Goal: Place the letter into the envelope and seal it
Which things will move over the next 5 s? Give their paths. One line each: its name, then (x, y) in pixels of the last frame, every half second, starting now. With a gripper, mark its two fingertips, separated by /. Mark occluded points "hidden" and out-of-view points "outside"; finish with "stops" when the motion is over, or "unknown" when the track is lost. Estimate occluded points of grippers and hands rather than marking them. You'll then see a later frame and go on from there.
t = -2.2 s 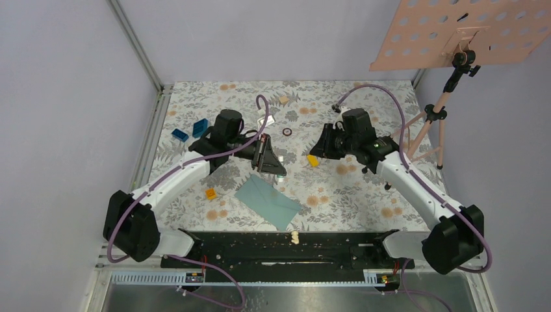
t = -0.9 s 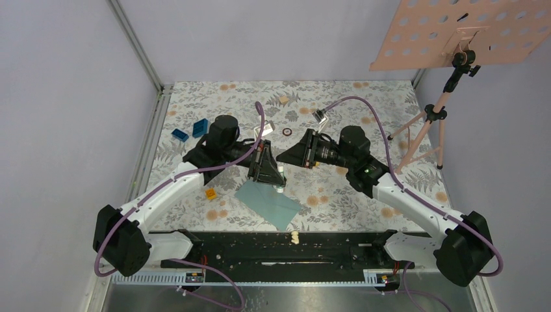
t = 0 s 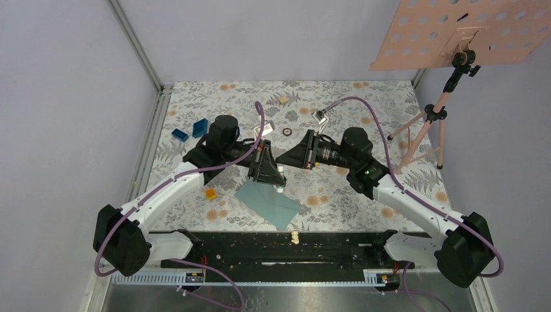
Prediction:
white and green glue stick: (281, 179) (281, 180) (282, 180) (282, 182) (283, 184) (283, 184) (284, 183) (283, 180) (281, 175) (278, 168) (276, 168)
robot's left gripper: (287, 181)/(286, 183) (287, 181)/(287, 183) (287, 182)/(287, 184) (288, 182)/(287, 184) (289, 184)/(289, 186) (290, 183)/(290, 185) (290, 181)/(290, 182) (289, 180)/(288, 181) (287, 172)/(286, 173) (284, 166)/(283, 166) (282, 166)/(282, 166)
robot's right gripper: (276, 159)/(277, 159) (279, 162)/(280, 162) (279, 163)/(280, 163) (279, 164)/(280, 164) (280, 168)/(281, 167) (281, 169)/(282, 168) (281, 168)/(283, 166) (281, 169)/(282, 167) (287, 163)/(289, 162) (285, 159)/(287, 158) (281, 158)/(283, 158)

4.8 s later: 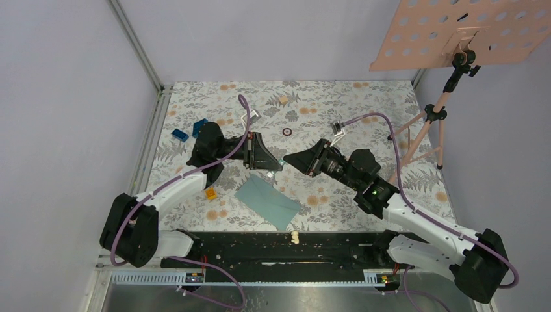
white and green glue stick: (277, 167) (275, 169) (275, 170) (275, 165) (274, 151) stops
robot's left gripper: (283, 165)/(283, 166) (281, 167)/(281, 168) (281, 168)/(281, 169) (280, 163)/(280, 164) (279, 151)/(279, 151) stops
robot's right gripper: (283, 158)/(285, 158) (278, 160)/(280, 159) (273, 160)/(275, 160) (273, 163)/(278, 162) (272, 176)/(280, 173) (277, 148)/(286, 146) (267, 142)/(275, 141) (269, 140)/(272, 140) (270, 140)/(273, 139) (271, 138)/(274, 138) (272, 133)/(280, 133)

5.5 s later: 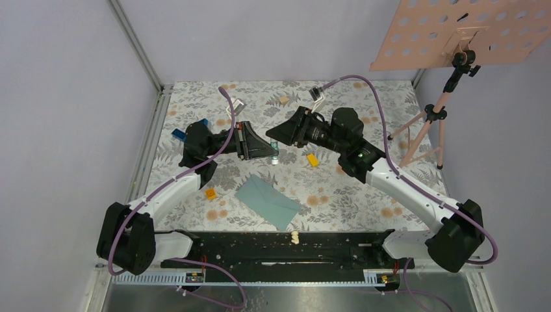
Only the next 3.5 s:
white and green glue stick: (275, 150) (275, 150) (275, 154) (275, 156) (274, 154) (274, 150) (281, 150) (281, 164)
robot's left gripper: (278, 150)/(278, 151) (278, 150)/(278, 151) (278, 153)/(278, 154) (278, 157)/(278, 158) (278, 158)/(278, 158) (276, 152)/(277, 151) (280, 152)/(283, 151) (275, 162)/(286, 161)
robot's right gripper: (267, 132)/(272, 132) (268, 133)/(270, 133) (268, 138)/(271, 138) (270, 143)/(273, 142) (271, 144)/(274, 143) (301, 144)/(320, 141) (319, 173)/(340, 175) (326, 174)/(347, 177)

